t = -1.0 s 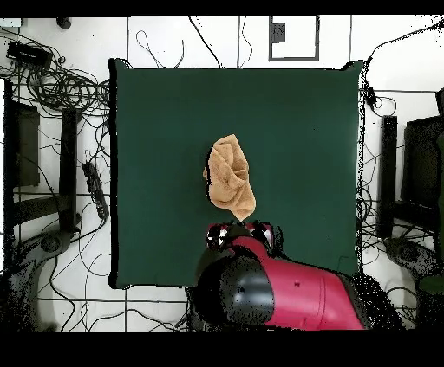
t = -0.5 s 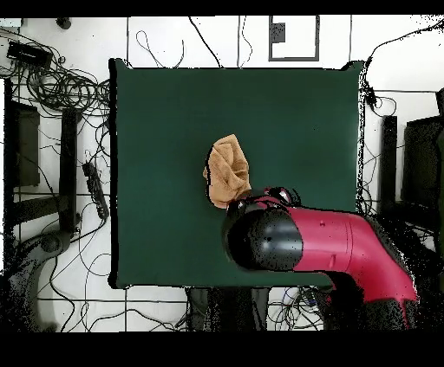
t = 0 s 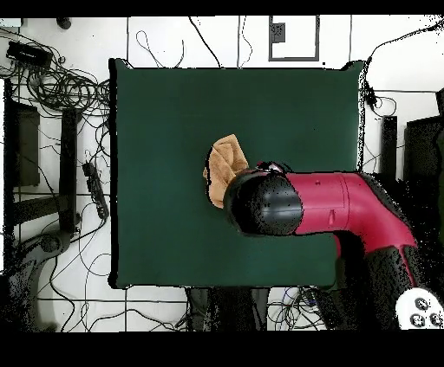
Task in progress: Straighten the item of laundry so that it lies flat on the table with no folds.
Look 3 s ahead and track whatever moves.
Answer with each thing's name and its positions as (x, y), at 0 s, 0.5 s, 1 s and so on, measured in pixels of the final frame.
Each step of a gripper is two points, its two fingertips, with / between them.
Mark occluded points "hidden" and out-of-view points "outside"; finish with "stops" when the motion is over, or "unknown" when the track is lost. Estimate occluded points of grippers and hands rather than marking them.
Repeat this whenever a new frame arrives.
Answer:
gripper: (253, 188)/(268, 178) (246, 179)/(257, 165) (244, 178)/(252, 163) (241, 179)/(248, 163) (237, 180)/(243, 164) (237, 181)/(243, 166) (234, 183)/(240, 168)

